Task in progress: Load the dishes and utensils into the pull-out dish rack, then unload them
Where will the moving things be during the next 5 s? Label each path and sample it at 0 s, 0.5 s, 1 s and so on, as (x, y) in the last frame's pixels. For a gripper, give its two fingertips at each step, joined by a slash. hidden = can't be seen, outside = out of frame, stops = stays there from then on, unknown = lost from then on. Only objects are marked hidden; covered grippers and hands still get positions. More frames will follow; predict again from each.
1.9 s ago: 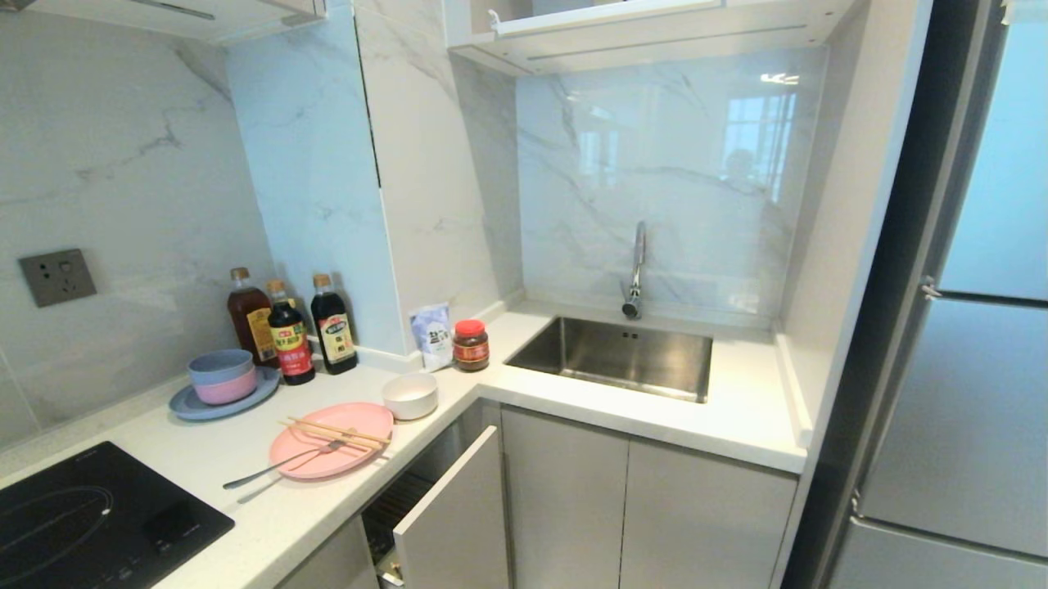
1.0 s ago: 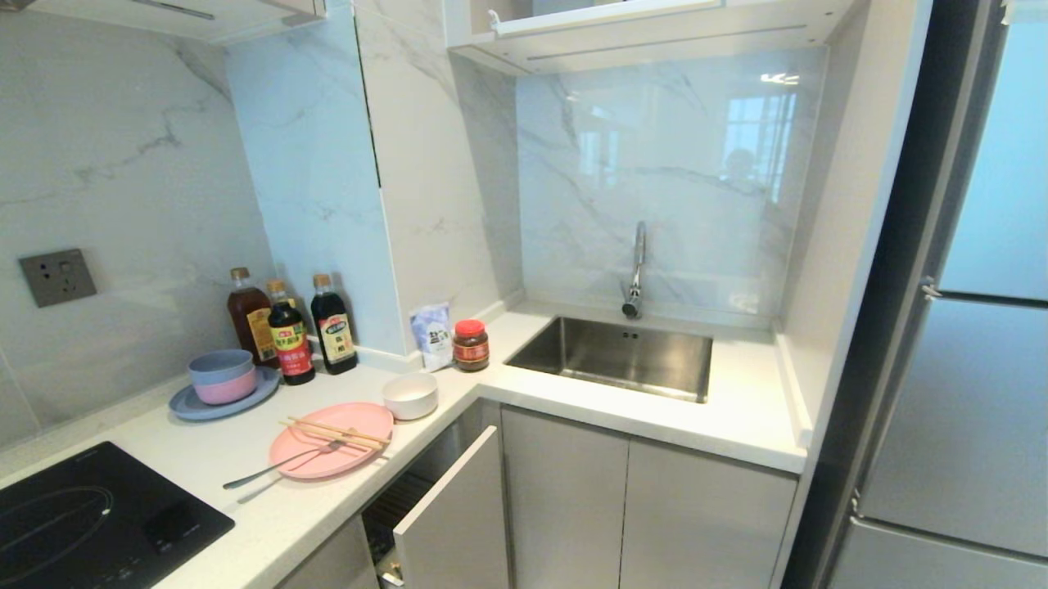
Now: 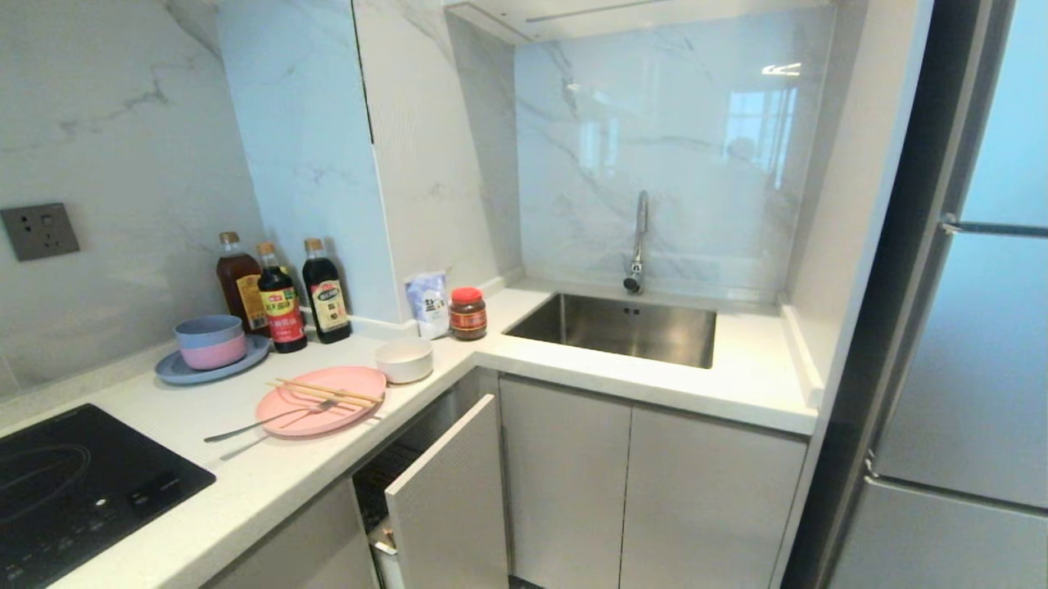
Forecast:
pull-out dish rack with grey front panel: (424, 515) (418, 492) (414, 477) stops
pair of wooden chopsticks: (324, 394) (317, 356) (310, 328) (308, 317) stops
robot's left gripper: outside outside outside outside outside outside outside outside outside (291, 204)/(293, 204) (377, 300)/(378, 300)

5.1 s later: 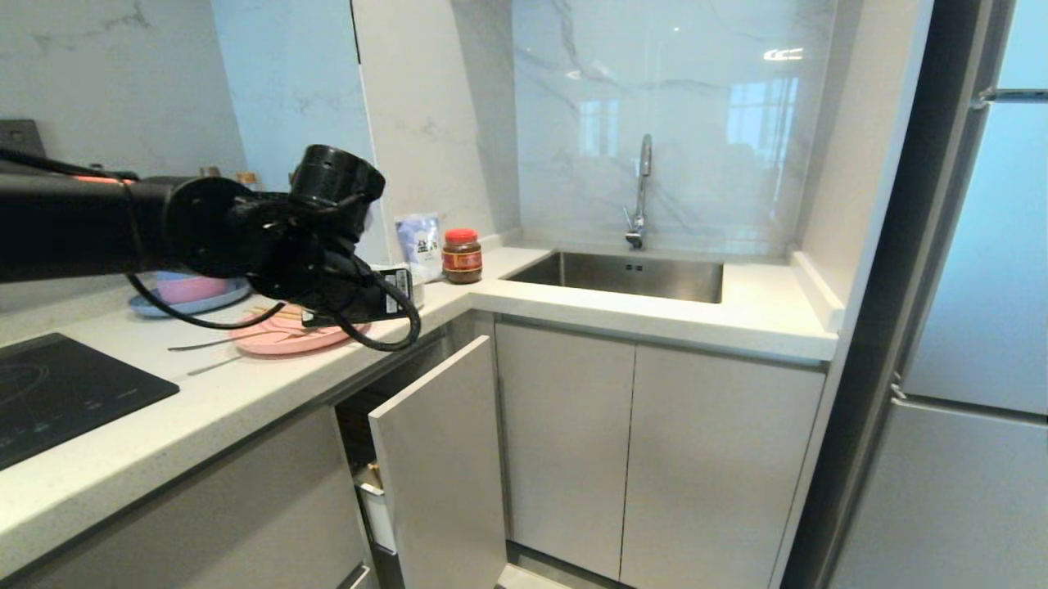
pull-out dish rack with grey front panel: (413, 471) (413, 471) (413, 471) (414, 472) (415, 472) (417, 473) (436, 480) (459, 490) (477, 497) (486, 501) (496, 504)
robot's left gripper: (381, 308)/(383, 308) (393, 340)/(394, 340) (390, 356)/(391, 356) (391, 373)/(393, 372) (396, 383)/(397, 383) (404, 388)/(405, 388) (428, 404)/(429, 404) (459, 416)/(460, 416) (495, 435)/(495, 435) (524, 458)/(525, 458) (542, 472)/(543, 472)

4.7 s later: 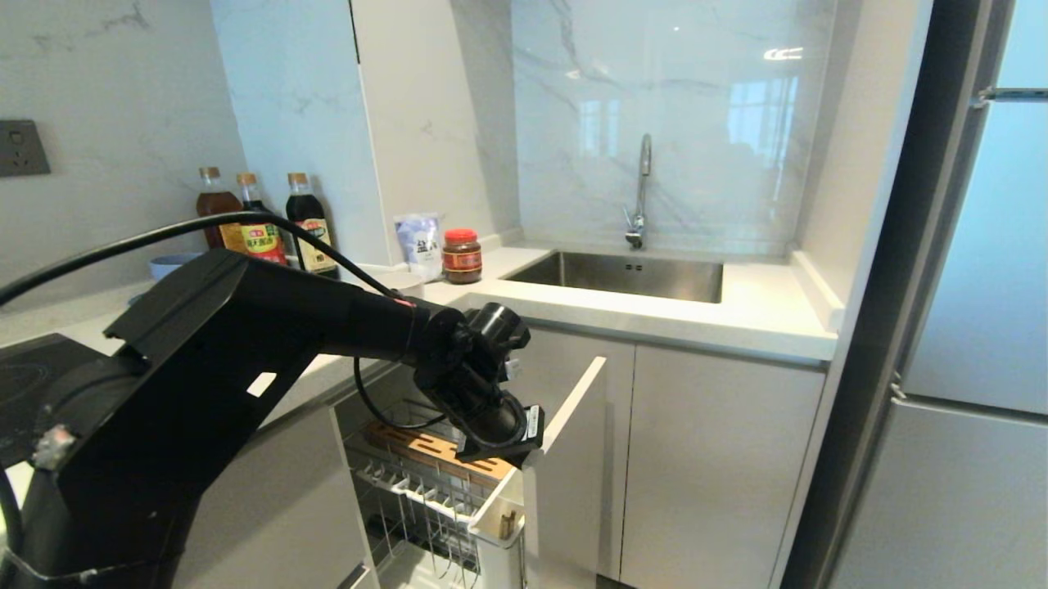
robot's left gripper: (531, 465)/(532, 464) (545, 474)/(546, 474) (551, 479)/(552, 479) (559, 488)/(560, 488) (548, 473)/(549, 473) (465, 356)/(466, 356) (289, 221)/(290, 221) outside outside outside outside

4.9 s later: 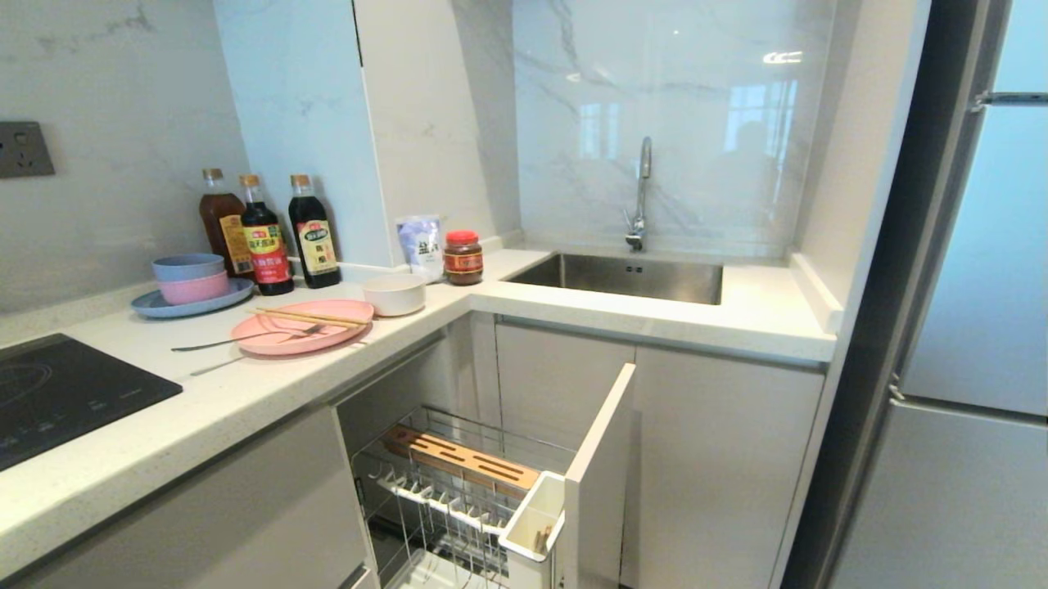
pull-out dish rack with grey front panel: (509, 509) (509, 509) (509, 509) (506, 501) (498, 487) (492, 474) (487, 460) (479, 445) (474, 436) stops
pair of wooden chopsticks: (308, 317) (308, 317) (308, 317) (295, 308) (267, 288) (227, 267) (176, 248) (106, 227) (45, 212) (14, 206) (8, 205)

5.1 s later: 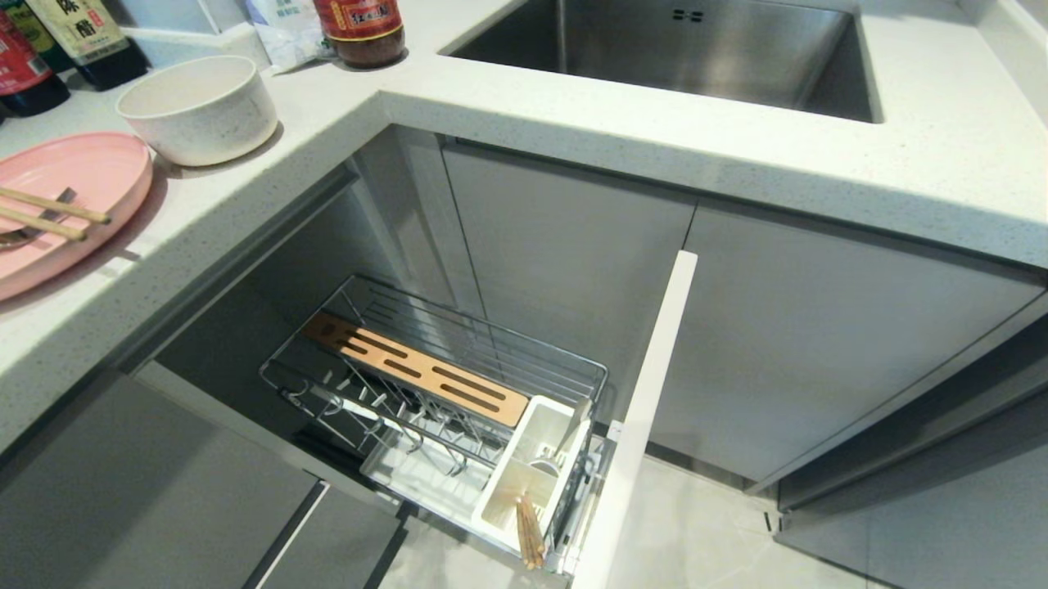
robot's left gripper: outside outside outside outside outside outside outside/(61, 151) outside/(112, 163) outside/(129, 169) (1, 242)/(137, 172) (32, 230)/(117, 187)

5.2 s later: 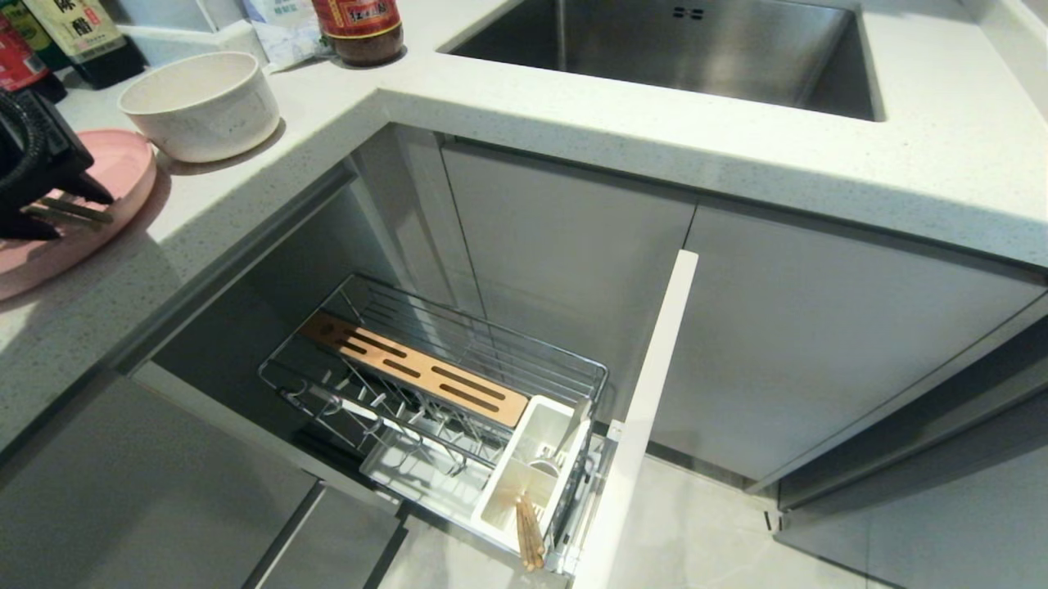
pair of wooden chopsticks: (16, 201) (33, 177) hidden hidden (107, 122) (198, 339) (262, 481) (339, 498) (380, 515) (431, 538) (455, 540)
robot's left gripper: (53, 221)/(101, 197) (65, 206)/(78, 199) outside outside (95, 209)/(100, 199) (140, 431)/(146, 434) (192, 551)/(197, 562) (275, 550)/(281, 560) (321, 564)/(328, 574) outside (397, 587)/outside

